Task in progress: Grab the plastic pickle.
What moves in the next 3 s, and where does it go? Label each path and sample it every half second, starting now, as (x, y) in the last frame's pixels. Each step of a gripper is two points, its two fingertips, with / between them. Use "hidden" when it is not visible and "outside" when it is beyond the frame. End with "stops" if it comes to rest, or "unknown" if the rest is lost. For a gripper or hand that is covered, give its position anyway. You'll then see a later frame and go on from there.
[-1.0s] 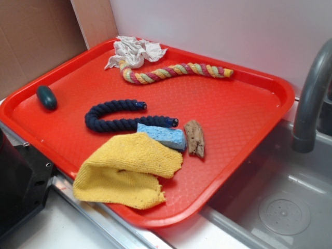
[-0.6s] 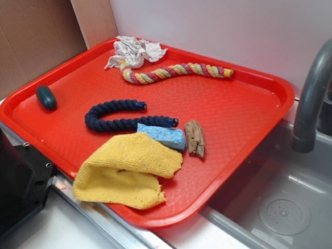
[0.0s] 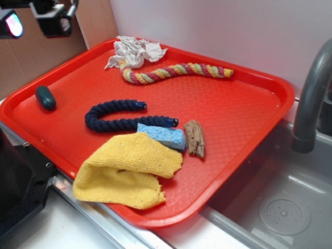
dark green plastic pickle: (47, 98) (47, 98) (48, 97) (49, 93) (44, 57) hidden hidden
robot's right gripper: (22, 36)/(61, 33) (15, 64)/(54, 49) (32, 96)/(67, 82) (41, 106)/(68, 97) (48, 67)/(72, 64) (63, 1)/outside outside

